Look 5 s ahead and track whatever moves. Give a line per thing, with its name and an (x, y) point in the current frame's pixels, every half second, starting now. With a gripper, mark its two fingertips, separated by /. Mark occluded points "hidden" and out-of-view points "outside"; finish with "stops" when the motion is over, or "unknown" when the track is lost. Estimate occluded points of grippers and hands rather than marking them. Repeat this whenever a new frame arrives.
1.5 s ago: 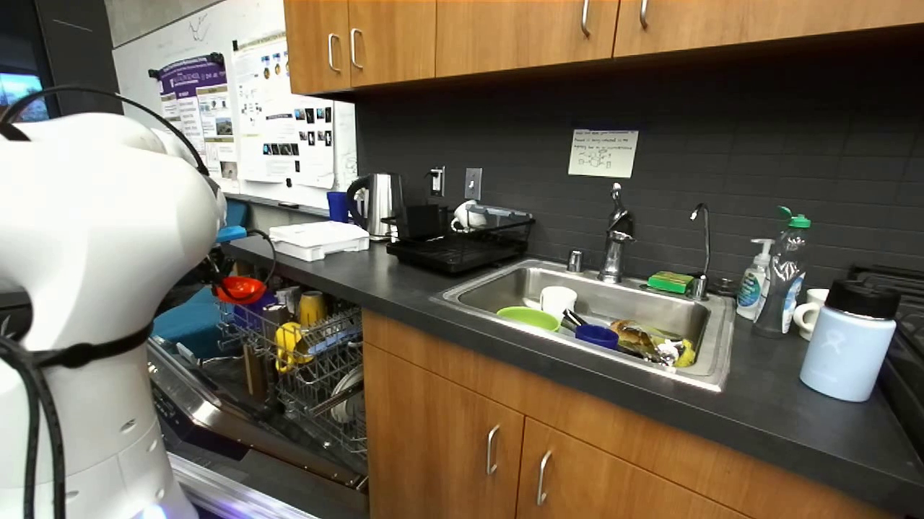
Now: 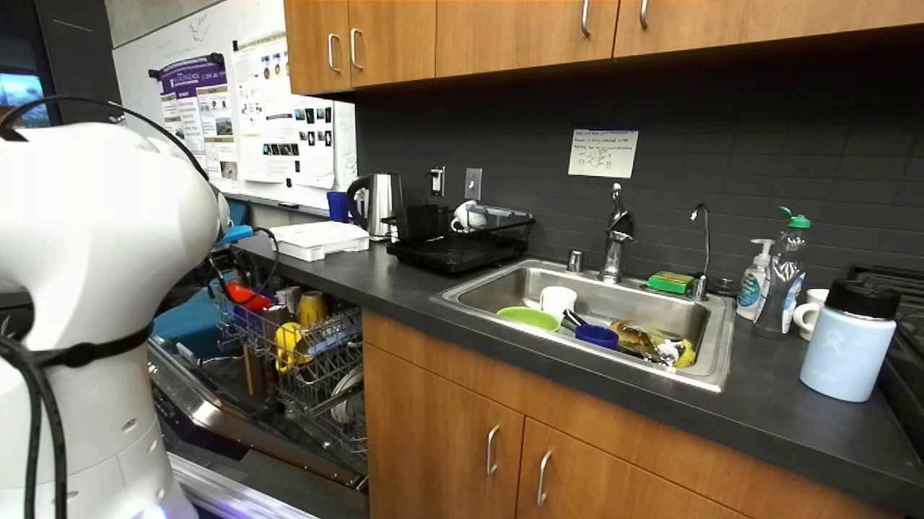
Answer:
gripper: (247, 286)/(215, 298) (249, 274)/(217, 285) (250, 269)/(219, 281) (223, 268)/(186, 275) (198, 249)/(156, 252) (186, 214)/(142, 211) (164, 202)/(118, 194) (163, 206)/(116, 198) (165, 205)/(119, 197) (170, 204)/(125, 197) (190, 214)/(148, 207)

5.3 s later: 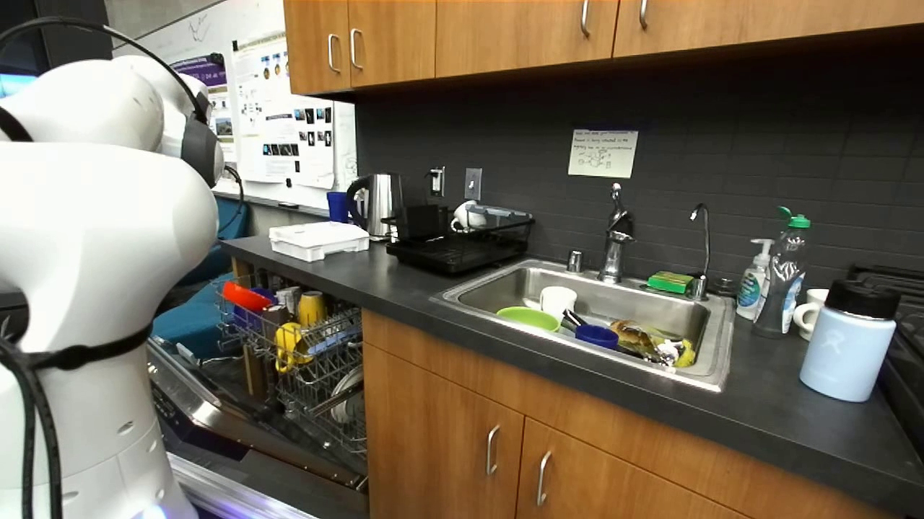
gripper: (190, 223)/(147, 216) (193, 249)/(152, 243) (199, 265)/(159, 261) (203, 270)/(163, 266) (207, 280)/(168, 277) (211, 282)/(173, 283) (208, 280)/(170, 284) (216, 282)/(179, 287) (220, 282)/(183, 287) (221, 284)/(184, 288) (225, 291)/(189, 296)

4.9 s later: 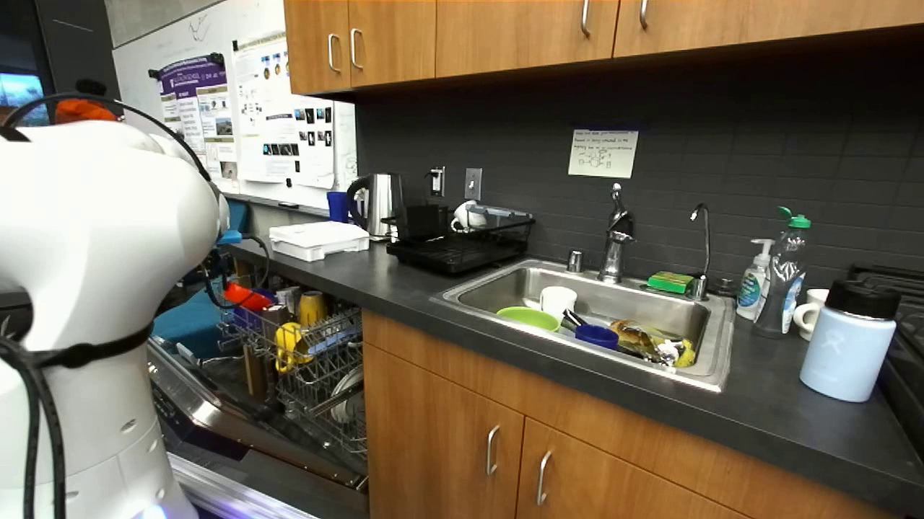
red bowl: (248, 298) (250, 296) (253, 294) (259, 291) (270, 293) (273, 294) stops
gripper: (224, 290)/(188, 295) (229, 286)/(194, 294) (231, 283)/(197, 291) (245, 276)/(211, 284) (256, 273)/(223, 279) (256, 272)/(223, 279) (250, 274)/(216, 280) (249, 280)/(217, 290) (253, 274)/(224, 287) stops

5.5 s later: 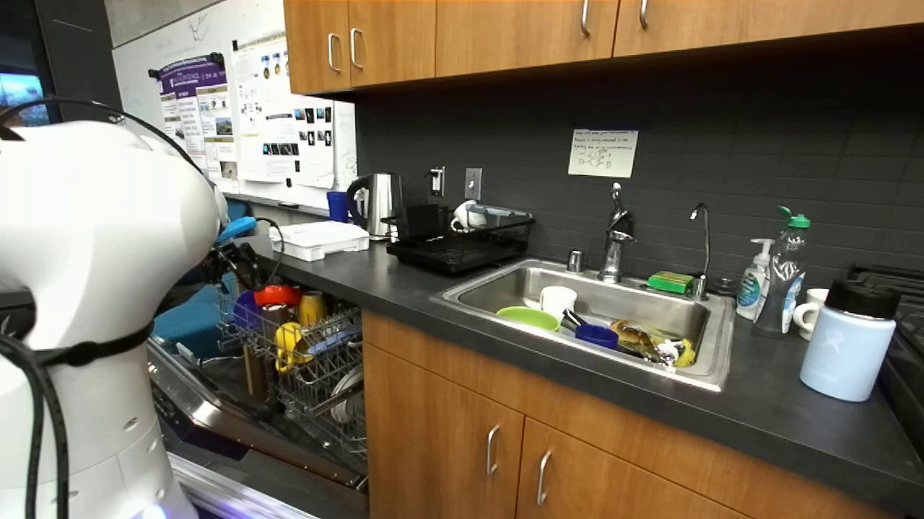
gripper: (256, 278)/(229, 293) (252, 281)/(228, 298) (256, 278)/(234, 295) (256, 281)/(234, 299) (250, 282)/(229, 299) (249, 282)/(228, 300) (253, 280)/(235, 299) (258, 282)/(239, 301) (260, 288)/(243, 307) stops

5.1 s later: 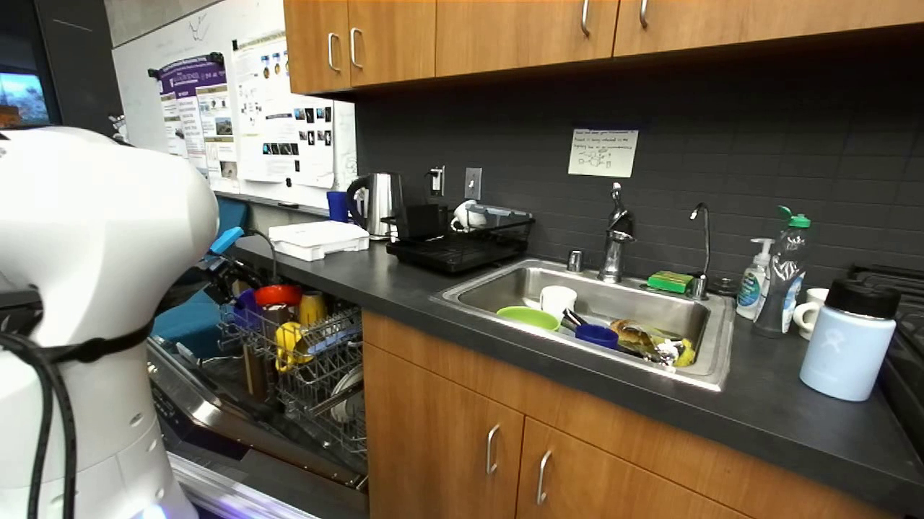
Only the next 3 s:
gripper: (259, 289)/(245, 307) (254, 291)/(247, 307) (253, 278)/(248, 295) (240, 259)/(225, 275) (212, 240)/(182, 250) (178, 199)/(135, 197) (160, 157)/(112, 141)

